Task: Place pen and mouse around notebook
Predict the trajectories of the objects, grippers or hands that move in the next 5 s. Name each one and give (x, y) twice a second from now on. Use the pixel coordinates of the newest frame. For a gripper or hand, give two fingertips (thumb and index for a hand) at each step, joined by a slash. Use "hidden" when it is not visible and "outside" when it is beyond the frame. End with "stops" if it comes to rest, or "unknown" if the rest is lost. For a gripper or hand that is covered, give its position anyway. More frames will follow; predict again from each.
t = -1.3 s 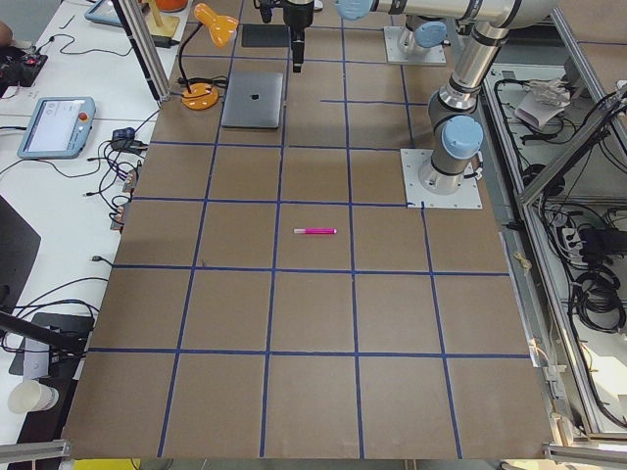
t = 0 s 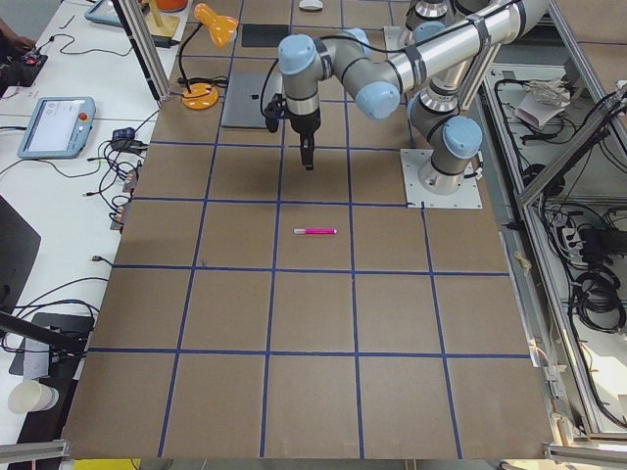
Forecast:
pink pen: (315, 231) (315, 231) (315, 231) (315, 231) (315, 230) (315, 229) (314, 221) (314, 194) (312, 156) (309, 109) (313, 101)
right gripper: (309, 170)/(309, 161) (324, 224)/(324, 213) (324, 236)/(324, 225) (323, 237)/(323, 228) (322, 235)/(322, 228) (322, 235)/(322, 227) (322, 226)/(322, 219) (323, 195)/(320, 189) (320, 154)/(316, 150) (314, 107)/(310, 103) (317, 97)/(313, 95)
human hand: (26, 49)/(34, 46) outside outside (6, 42)/(14, 39) (8, 43)/(16, 40) (13, 44)/(22, 41) stops

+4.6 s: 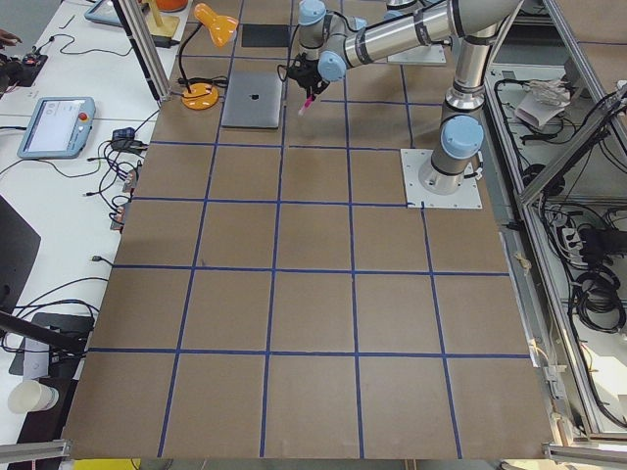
white computer mouse: hidden hidden hidden hidden (259, 22) (260, 28) (261, 34) stops
right gripper: (313, 100)/(309, 97) (318, 97)/(313, 95) (320, 92)/(316, 91) (316, 83)/(313, 80) (313, 74)/(309, 69) (308, 73)/(307, 68) stops
left gripper: outside outside outside outside (259, 25)/(259, 19) (259, 32)/(259, 24) (260, 38)/(260, 30) outside outside outside outside

